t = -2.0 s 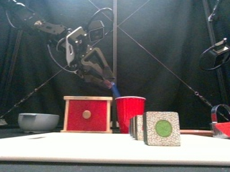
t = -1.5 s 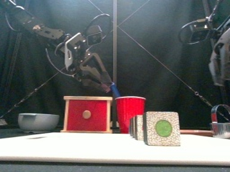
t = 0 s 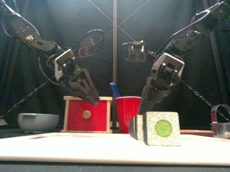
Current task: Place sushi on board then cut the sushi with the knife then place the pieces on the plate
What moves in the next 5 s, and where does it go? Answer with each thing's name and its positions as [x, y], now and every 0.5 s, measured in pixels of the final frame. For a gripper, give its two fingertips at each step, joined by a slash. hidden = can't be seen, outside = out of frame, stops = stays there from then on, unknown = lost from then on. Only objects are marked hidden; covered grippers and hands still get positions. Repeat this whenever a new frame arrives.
sushi piece with red centre: [139, 127] [146, 117] [153, 107] hidden hidden hidden hidden hidden hidden hidden hidden
sushi piece with green centre: [143, 127] [143, 127] [143, 127] [143, 127] [143, 127] [143, 127] [143, 127] [144, 127] [154, 120] [173, 113] [179, 122]
robot's right gripper: [143, 101]/[141, 106] [144, 112]/[142, 115] [154, 98]/[153, 102] [160, 102]/[163, 105] [161, 117]/[165, 118] [153, 91]/[152, 96] [151, 92]/[146, 99] [146, 108]/[141, 112] [156, 103]/[153, 106] [173, 103]/[174, 105] [175, 115]/[178, 117]

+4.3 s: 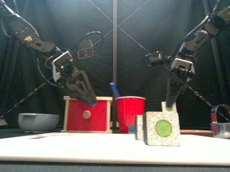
sushi piece with green centre: [169, 108] [179, 121] [178, 124] [177, 126] [176, 129] stops
sushi piece with red centre: [148, 127] [148, 127] [148, 127] [148, 127] [148, 127] [160, 121] [172, 114] [183, 118] [186, 121] [190, 125] [191, 127]
robot's right gripper: [167, 98]/[168, 101] [176, 113]/[178, 114] [172, 110]/[175, 112] [160, 81]/[154, 90] [154, 95]/[145, 103] [150, 106]/[144, 110] [167, 97]/[166, 100] [184, 113]/[186, 114] [185, 114]/[189, 116] [171, 82]/[166, 89] [179, 75]/[164, 88]

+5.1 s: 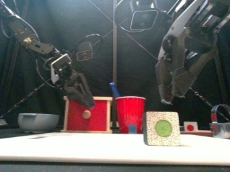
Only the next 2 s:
sushi piece with green centre: [162, 129] [162, 129] [163, 127] [165, 103] [172, 116]
robot's right gripper: [177, 76]/[163, 90] [169, 90]/[155, 102] [167, 109]/[156, 115] [166, 91]/[165, 95] [172, 111]/[174, 111]

